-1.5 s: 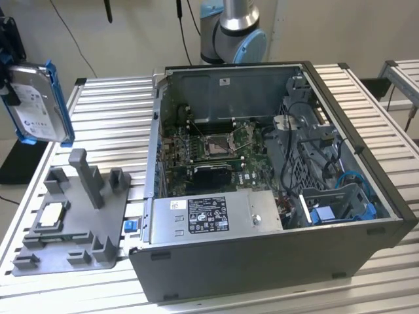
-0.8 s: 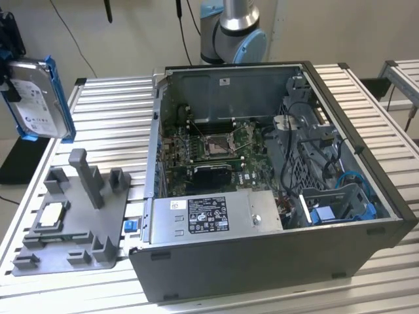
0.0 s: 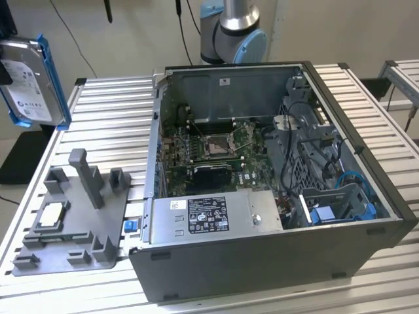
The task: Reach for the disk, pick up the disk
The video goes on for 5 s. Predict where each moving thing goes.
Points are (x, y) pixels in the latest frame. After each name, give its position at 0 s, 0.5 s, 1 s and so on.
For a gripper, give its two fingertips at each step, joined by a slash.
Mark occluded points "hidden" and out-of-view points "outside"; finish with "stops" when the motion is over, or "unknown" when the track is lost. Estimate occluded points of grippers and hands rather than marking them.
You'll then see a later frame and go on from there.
hard disk in blue caddy: (31, 82) (26, 70) (20, 58) (14, 46) (15, 41) (18, 35) (22, 27) (24, 27) (21, 32) (21, 35) (23, 36)
black two-finger gripper: (7, 84)/(12, 77) (4, 70)/(8, 63) (2, 55)/(4, 50) (0, 41)/(0, 36) (0, 37)/(0, 31) (0, 30)/(1, 25) (0, 22)/(2, 17) (0, 21)/(3, 16) (0, 27)/(1, 22) (0, 30)/(1, 25) (0, 31)/(2, 26)

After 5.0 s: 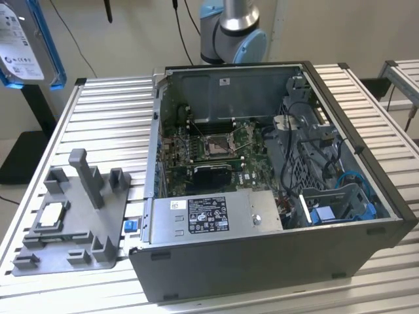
hard disk in blue caddy: (23, 36) (31, 38) (38, 40) (47, 41) (57, 42) (67, 43) (77, 44) (89, 44) (101, 44) (110, 43) (124, 42)
black two-finger gripper: (0, 31)/(2, 26) (4, 34)/(8, 29) (7, 36)/(13, 31) (16, 38)/(23, 33) (28, 39)/(34, 34) (40, 40)/(46, 35) (52, 41)/(58, 36) (66, 41)/(70, 36) (79, 41)/(83, 35) (89, 41)/(93, 35) (104, 40)/(107, 34)

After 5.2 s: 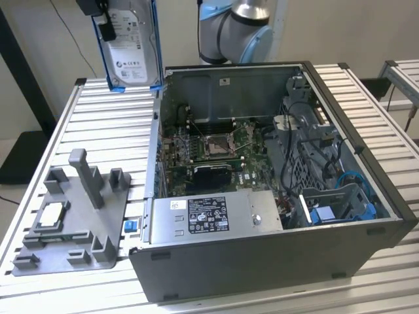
hard disk in blue caddy: (129, 42) (140, 41) (152, 41) (163, 40) (174, 40) (184, 39) (194, 39) (203, 39) (213, 38) (223, 38) (232, 38)
black two-finger gripper: (109, 40)/(113, 34) (122, 39)/(125, 34) (134, 39)/(137, 33) (146, 38)/(148, 32) (157, 38)/(159, 32) (168, 37)/(169, 32) (178, 37)/(179, 31) (188, 37)/(189, 31) (198, 36)/(199, 30) (208, 36)/(208, 30) (218, 36)/(217, 30)

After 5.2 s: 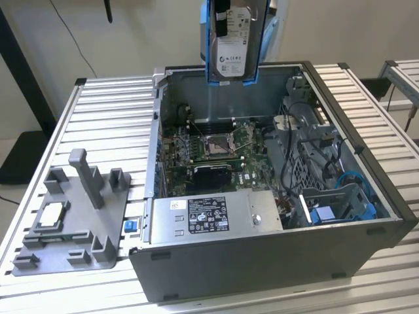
hard disk in blue caddy: (236, 38) (245, 37) (253, 37) (260, 36) (267, 36) (273, 36) (279, 31) (285, 25) (295, 25) (302, 24) (304, 24)
black two-finger gripper: (221, 36)/(221, 30) (230, 36)/(229, 30) (239, 35)/(237, 29) (246, 35)/(244, 29) (253, 34)/(252, 28) (260, 34)/(258, 28) (266, 29)/(264, 23) (273, 23)/(270, 18) (284, 23)/(281, 17) (292, 22)/(288, 17) (294, 22)/(291, 17)

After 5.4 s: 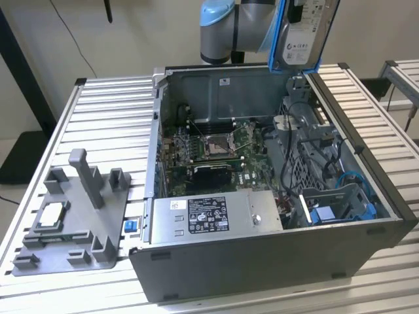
hard disk in blue caddy: (304, 24) (306, 25) (307, 27) (310, 29) (312, 33) (316, 36) (320, 40) (324, 43) (327, 47) (333, 52) (339, 56)
black two-finger gripper: (294, 22)/(291, 17) (295, 23)/(291, 18) (296, 25)/(293, 19) (298, 27)/(295, 22) (301, 31)/(297, 25) (304, 35)/(300, 29) (307, 39)/(303, 32) (310, 42)/(307, 36) (314, 46)/(310, 40) (318, 51)/(314, 44) (322, 56)/(318, 49)

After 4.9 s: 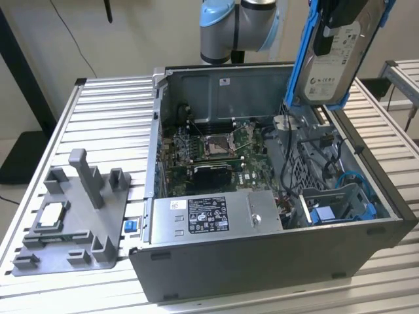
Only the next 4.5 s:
hard disk in blue caddy: (338, 55) (343, 59) (349, 65) (353, 74) (355, 84) (359, 94) (362, 102) (363, 109) (364, 115) (366, 118)
black two-finger gripper: (321, 55)/(317, 48) (325, 60)/(321, 53) (331, 66)/(326, 59) (333, 75)/(329, 67) (336, 85)/(331, 77) (339, 97)/(335, 89) (341, 106)/(337, 96) (342, 114)/(338, 104) (344, 119)/(339, 110) (345, 122)/(340, 113)

